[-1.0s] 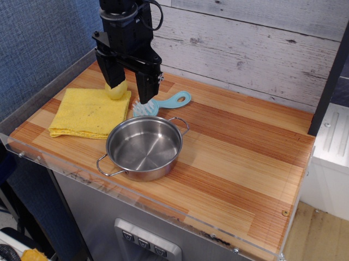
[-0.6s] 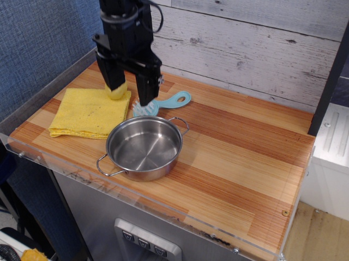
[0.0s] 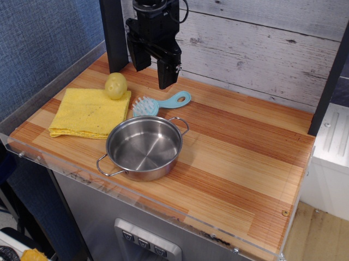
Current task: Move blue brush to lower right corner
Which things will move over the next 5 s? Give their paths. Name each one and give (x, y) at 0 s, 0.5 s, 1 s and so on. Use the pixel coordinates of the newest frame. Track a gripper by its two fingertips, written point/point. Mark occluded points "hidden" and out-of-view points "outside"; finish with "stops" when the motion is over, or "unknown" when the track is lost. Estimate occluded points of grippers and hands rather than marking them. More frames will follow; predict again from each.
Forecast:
light blue brush: (161, 104) (161, 104) (161, 104) (162, 105) (162, 105) (155, 83) (177, 52) (213, 65) (220, 102) (217, 146) (214, 184)
black robot gripper: (141, 69)/(165, 88) (148, 83)/(166, 104) (146, 99)/(164, 119) (143, 102)/(163, 120) (144, 103)/(162, 120) (139, 83)/(157, 99) (160, 55)/(179, 71) (191, 70)/(210, 87) (197, 105)/(213, 125) (194, 149)/(206, 170) (193, 187)/(203, 208)

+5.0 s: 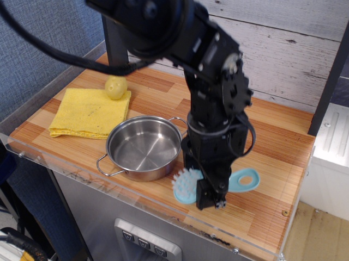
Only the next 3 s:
light blue brush: (214, 184) (219, 197) stops
black robot gripper: (193, 187)/(203, 208) (198, 196)/(208, 221) (196, 189)/(209, 222) (195, 176)/(209, 209) (197, 137)/(215, 170) (193, 114)/(211, 147) (189, 91)/(208, 125)

